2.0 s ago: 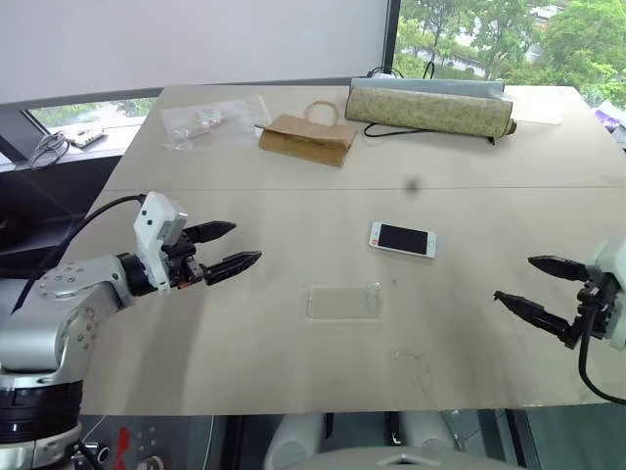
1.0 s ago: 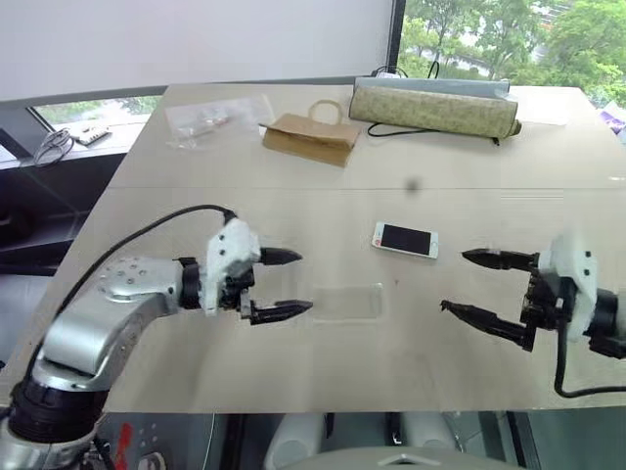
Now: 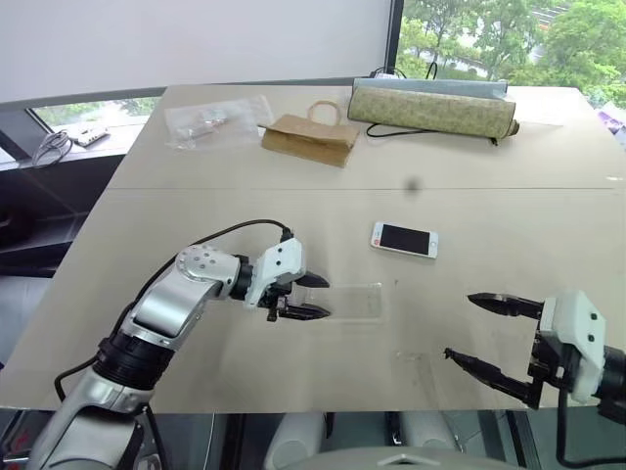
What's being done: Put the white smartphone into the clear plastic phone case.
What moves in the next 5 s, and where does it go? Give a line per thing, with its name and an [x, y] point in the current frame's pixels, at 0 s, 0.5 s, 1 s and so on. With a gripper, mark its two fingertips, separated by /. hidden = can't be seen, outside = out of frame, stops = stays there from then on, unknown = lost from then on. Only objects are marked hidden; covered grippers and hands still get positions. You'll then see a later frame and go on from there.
white smartphone: [403, 240] [404, 240] [409, 242] [409, 242] [404, 240] [402, 239] [397, 237] [397, 236] [391, 242] [376, 254] [366, 263]
clear plastic phone case: [343, 302] [347, 298] [359, 277] [363, 271] [357, 272] [353, 272] [350, 272] stops
left gripper: [330, 286]/[332, 313] [331, 269]/[333, 288] [344, 269]/[345, 271] [351, 255]/[352, 258] [350, 243]/[349, 275] [324, 247]/[330, 289] [298, 256]/[316, 300] [278, 266]/[302, 305] [270, 270]/[295, 306] stops
right gripper: [468, 297]/[444, 352] [467, 297]/[442, 350] [468, 295]/[443, 347] [468, 289]/[441, 341] [460, 277]/[434, 326] [433, 237]/[414, 277] [414, 223]/[404, 256] [411, 224]/[405, 253] [406, 229]/[402, 259] [391, 239]/[389, 272] [381, 245]/[380, 281]

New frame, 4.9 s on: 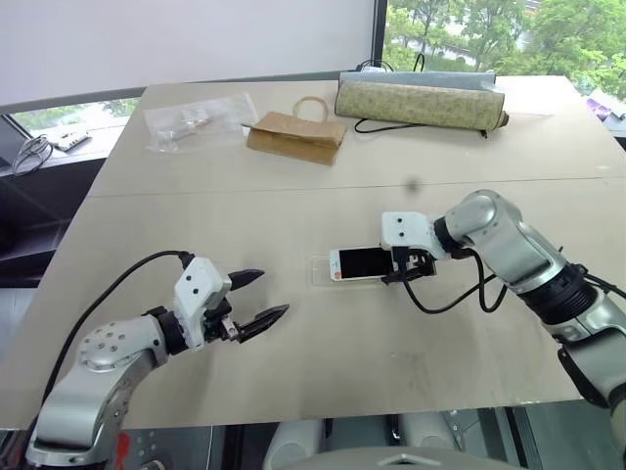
white smartphone: [366, 262] [364, 268] [362, 274] [361, 279] [360, 284] stops
clear plastic phone case: [346, 270] [345, 276] [344, 281] [342, 286] [343, 289] [344, 290] [346, 290] [347, 289] [347, 289] [350, 288] [352, 287]
left gripper: [265, 272]/[290, 305] [268, 274]/[293, 307] [270, 275]/[296, 308] [273, 275]/[299, 308] [276, 272]/[301, 304] [277, 274]/[301, 307] [281, 277]/[301, 308] [289, 284]/[299, 299] [302, 291]/[303, 295] [308, 289]/[308, 293] [311, 288]/[312, 292]
right gripper: [381, 245]/[380, 280] [379, 250]/[380, 285] [376, 255]/[380, 290] [374, 257]/[379, 294] [370, 252]/[377, 301] [370, 250]/[374, 301] [387, 251]/[383, 300] [403, 240]/[394, 286] [416, 232]/[403, 275] [397, 235]/[384, 281] [360, 244]/[351, 291]

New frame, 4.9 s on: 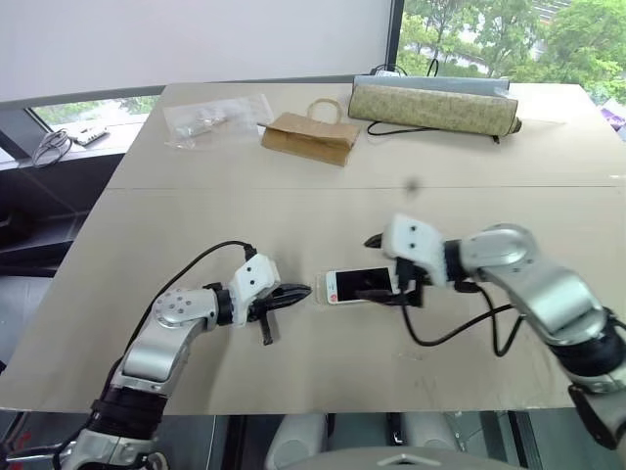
white smartphone: [363, 285] [363, 285] [361, 286] [361, 286] [361, 287] [360, 287] [361, 288] [362, 291] [364, 297] [366, 296] [370, 297]
left gripper: [311, 288]/[312, 292] [312, 288]/[312, 292] [310, 289]/[311, 293] [310, 290]/[311, 294] [311, 291]/[312, 294] [311, 294]/[312, 298] [310, 298]/[311, 302] [313, 300]/[314, 304] stops
right gripper: [364, 244]/[354, 294] [336, 249]/[330, 277] [336, 274]/[334, 279] [336, 284]/[335, 288] [338, 289]/[337, 293] [338, 291]/[338, 294] [339, 291]/[339, 295] [340, 294]/[340, 298] [341, 297]/[341, 301] [341, 287]/[341, 291] [352, 290]/[352, 294]

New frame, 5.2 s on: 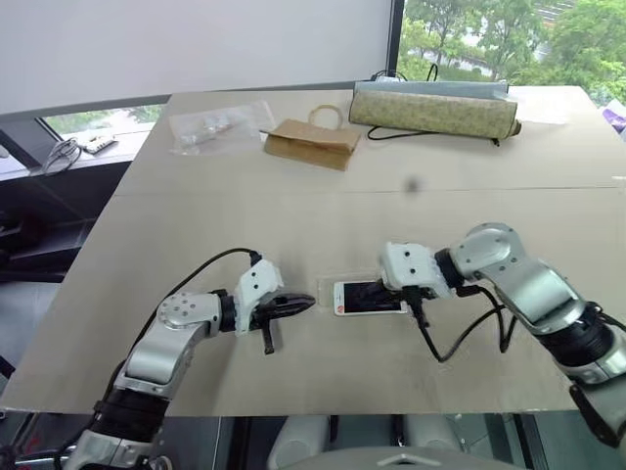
white smartphone: [371, 298] [369, 292] [368, 289] [368, 282] [369, 280] [368, 281] [363, 285] [362, 285] [368, 282] [367, 280] [363, 275]
right gripper: [358, 295]/[358, 299] [377, 317]/[378, 322] [358, 312]/[359, 316] [351, 310]/[352, 314] [344, 281]/[344, 286] [344, 287]/[344, 291] [334, 291]/[335, 295] [332, 290]/[333, 294] [366, 318]/[367, 323] [360, 307]/[361, 312] [351, 298]/[352, 303]

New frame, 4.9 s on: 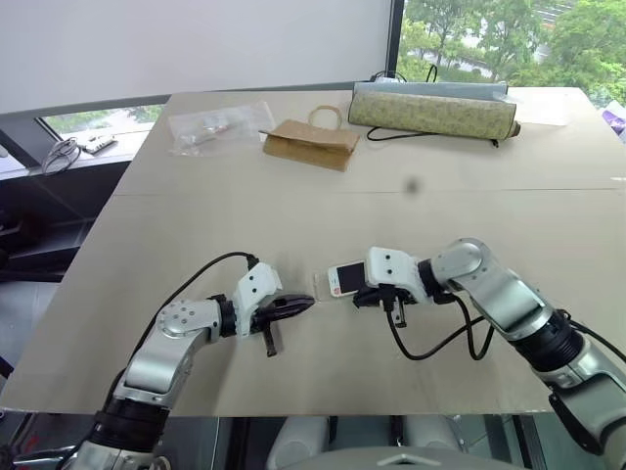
white smartphone: [363, 275] [363, 275] [364, 276] [364, 276] [364, 276] [364, 275] [364, 272] [362, 271] [354, 272] [352, 273] [347, 280]
left gripper: [314, 298]/[315, 302] [314, 298]/[315, 302] [314, 298]/[315, 302] [314, 298]/[315, 302] [314, 298]/[315, 302] [314, 298]/[315, 302] [315, 292]/[316, 295] [316, 285]/[317, 289] [315, 283]/[315, 287] [315, 283]/[315, 287] [296, 256]/[296, 259]
right gripper: [352, 299]/[353, 304] [345, 294]/[346, 299] [332, 291]/[333, 296] [331, 278]/[332, 283] [329, 266]/[330, 271] [349, 245]/[350, 250] [379, 252]/[380, 256] [395, 259]/[396, 263] [388, 264]/[389, 268] [386, 265]/[387, 269] [387, 255]/[388, 259]

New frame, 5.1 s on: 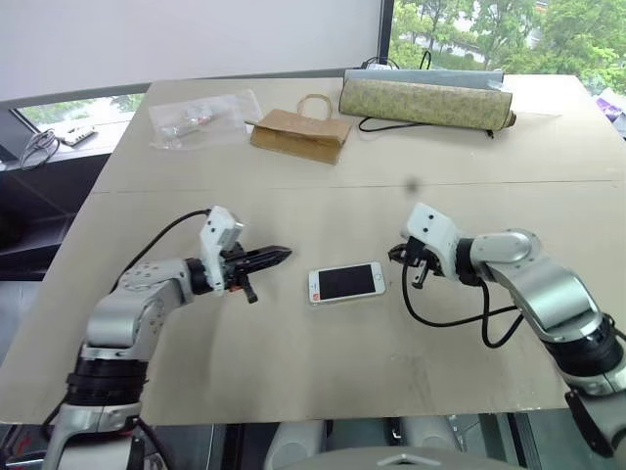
left gripper: [291, 250]/[291, 253] [320, 282]/[321, 286] [315, 280]/[316, 284] [327, 272]/[328, 276] [354, 273]/[355, 277] [362, 280]/[362, 284] [336, 273]/[337, 277] [332, 276]/[332, 280] [329, 279]/[330, 283] [328, 284]/[328, 288] [326, 296]/[326, 300]
right gripper: [387, 253]/[388, 257] [371, 270]/[372, 275] [378, 272]/[379, 277] [381, 273]/[382, 278] [388, 280]/[389, 285] [389, 286]/[389, 291] [385, 280]/[386, 285] [380, 276]/[381, 280] [376, 281]/[377, 285] [374, 283]/[375, 288] [367, 287]/[368, 292]

